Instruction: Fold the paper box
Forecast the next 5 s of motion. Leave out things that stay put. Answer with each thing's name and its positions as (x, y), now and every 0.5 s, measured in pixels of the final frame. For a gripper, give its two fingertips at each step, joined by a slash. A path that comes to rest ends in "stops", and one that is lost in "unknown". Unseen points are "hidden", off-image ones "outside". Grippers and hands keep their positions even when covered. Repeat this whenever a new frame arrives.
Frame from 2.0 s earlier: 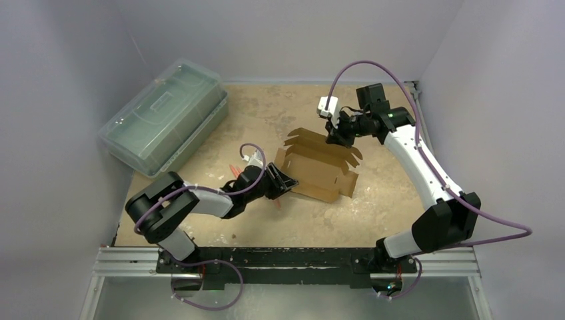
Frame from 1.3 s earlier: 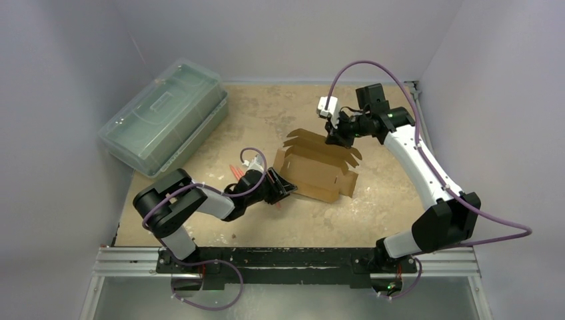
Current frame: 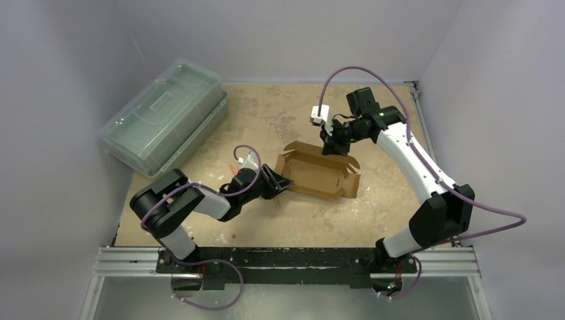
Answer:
brown cardboard box: (318, 171) (318, 176) (317, 180) (316, 181) (316, 182) (318, 185) (319, 187) (316, 174) (317, 150) (322, 140) (323, 146)
robot's left gripper: (288, 185)/(292, 181) (283, 188)/(289, 185) (262, 180)/(271, 178) (269, 187)/(278, 186) (274, 184)/(281, 183) (275, 186)/(282, 184) (275, 189)/(282, 186) (274, 185)/(282, 184) (277, 162)/(287, 163) (268, 141)/(282, 146) (258, 141)/(276, 146)
robot's right gripper: (322, 153)/(322, 152) (321, 155)/(321, 155) (321, 155)/(321, 155) (320, 155)/(320, 155) (320, 156)/(320, 155) (322, 159)/(322, 159) (322, 161)/(322, 161) (320, 149)/(320, 148) (324, 125)/(325, 124) (333, 113)/(334, 113) (333, 132)/(333, 131)

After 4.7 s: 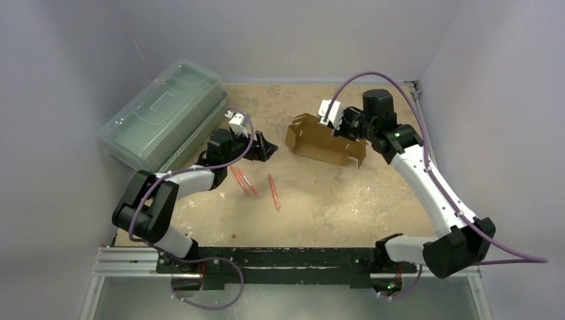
brown cardboard box: (325, 141) (322, 150) (318, 160) (316, 165) (315, 167) (316, 170) (316, 176) (316, 180) (314, 179) (318, 141) (325, 137)
robot's left gripper: (259, 142)/(277, 147) (264, 144)/(279, 149) (269, 166)/(284, 171) (266, 163)/(282, 167) (254, 149)/(273, 164) (269, 149)/(284, 168) (287, 158)/(288, 159) (287, 159)/(287, 160) (286, 157)/(287, 158) (249, 135)/(269, 143) (252, 148)/(268, 153)
robot's right gripper: (333, 123)/(333, 123) (331, 138)/(332, 138) (327, 156)/(327, 155) (322, 163)/(322, 162) (319, 157)/(319, 157) (320, 160)/(320, 159) (319, 159)/(319, 158) (317, 168)/(319, 153) (320, 158)/(320, 158) (330, 125)/(330, 125) (330, 138)/(330, 137)

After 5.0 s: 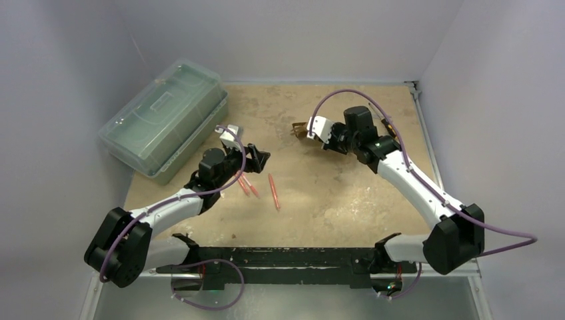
brown cardboard box: (325, 137) (322, 156) (320, 175) (323, 186) (320, 188) (317, 160) (317, 164) (318, 166) (319, 158) (320, 164) (317, 170)
robot's left gripper: (252, 148)/(268, 153) (237, 145)/(256, 148) (231, 152)/(250, 154) (241, 157)/(258, 160) (251, 169)/(266, 171) (254, 175)/(269, 177) (256, 175)/(270, 177) (264, 176)/(278, 179) (266, 157)/(281, 166) (268, 167)/(281, 172) (268, 170)/(281, 174)
robot's right gripper: (330, 138)/(330, 137) (328, 134)/(328, 134) (328, 153)/(328, 153) (329, 170)/(329, 170) (328, 168)/(328, 167) (328, 146)/(328, 145) (329, 158)/(330, 157) (329, 147)/(329, 146) (329, 140)/(329, 139) (328, 150)/(328, 149) (326, 156)/(326, 155)

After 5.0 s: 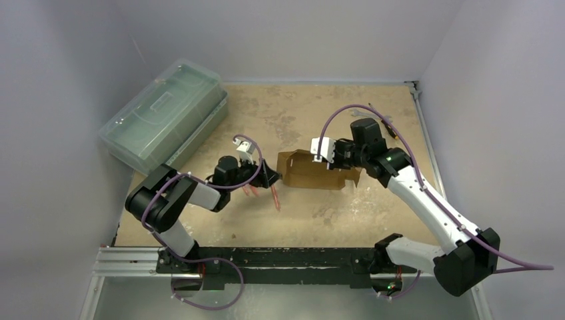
robot's left gripper: (268, 170)/(281, 174) (270, 171)/(282, 175) (270, 173)/(281, 176) (270, 173)/(283, 177) (268, 170)/(280, 175) (269, 168)/(278, 170) (265, 164)/(275, 165) (268, 164)/(278, 166) (268, 162)/(279, 162) (271, 161)/(281, 160) (275, 163)/(285, 163)
robot's right gripper: (326, 155)/(326, 155) (324, 163)/(324, 162) (320, 163)/(320, 162) stops

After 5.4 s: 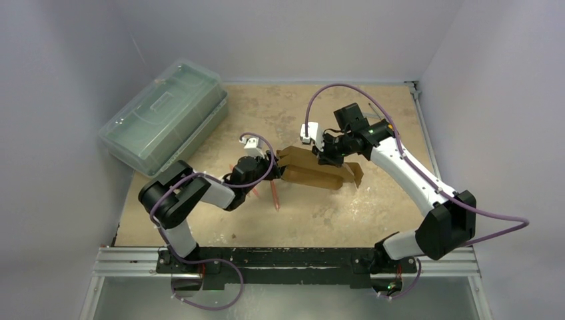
robot's left gripper: (278, 162)/(287, 163) (271, 168)/(281, 168) (274, 184)/(279, 184) (279, 180)/(280, 180) (281, 182)/(282, 182) (278, 177)/(279, 176) (282, 175)/(282, 174) (287, 176)/(287, 176) (280, 177)/(281, 177) (258, 162)/(265, 162) (262, 151)/(269, 151)

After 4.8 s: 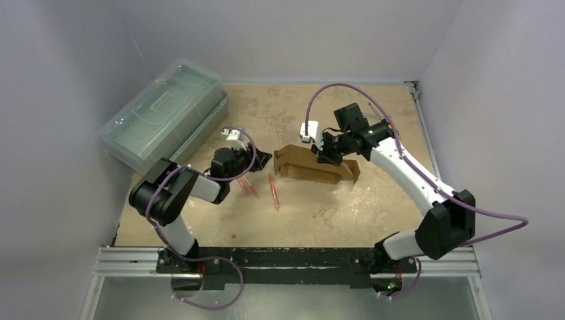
robot's left gripper: (263, 153)/(270, 154) (269, 152)/(274, 152) (273, 157)/(277, 157) (277, 162)/(281, 162) (278, 163)/(282, 164) (278, 166)/(284, 169) (277, 171)/(285, 176) (276, 167)/(285, 173) (275, 165)/(283, 171) (279, 166)/(285, 170) (280, 165)/(287, 169)

